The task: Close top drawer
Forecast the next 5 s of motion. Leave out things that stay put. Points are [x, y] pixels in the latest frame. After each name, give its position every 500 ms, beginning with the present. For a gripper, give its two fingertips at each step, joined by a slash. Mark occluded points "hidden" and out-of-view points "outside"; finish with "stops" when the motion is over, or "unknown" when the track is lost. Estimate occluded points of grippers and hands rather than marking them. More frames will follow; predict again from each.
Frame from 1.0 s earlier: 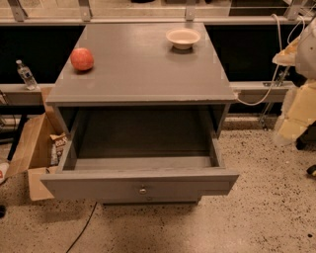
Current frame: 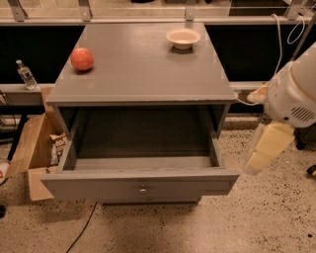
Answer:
grey wooden drawer: [142, 151] [142, 151] [142, 151] [142, 151] [142, 151] [142, 151] [142, 151] [142, 150] [142, 148] [143, 143] [143, 133]
robot gripper with yellow fingers: [248, 98]/[250, 171] [233, 119]/[233, 188] [230, 141]/[230, 198] [225, 170]/[225, 205] [220, 196]/[219, 202] [216, 196]/[215, 203] [211, 197]/[210, 203] [207, 196]/[206, 202] [203, 191]/[202, 197] [198, 181]/[198, 186] [193, 168]/[192, 172]

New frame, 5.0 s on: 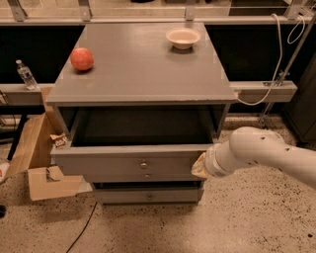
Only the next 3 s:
grey wooden drawer: [143, 133] [143, 132] [143, 131] [143, 126] [144, 122] [144, 118] [144, 118]
robot gripper with yellow fingers: [193, 168]/[192, 172] [193, 167]/[192, 171] [193, 162]/[192, 165] [191, 155]/[190, 158] [189, 148]/[189, 152] [188, 143]/[188, 147] [190, 142]/[189, 146]

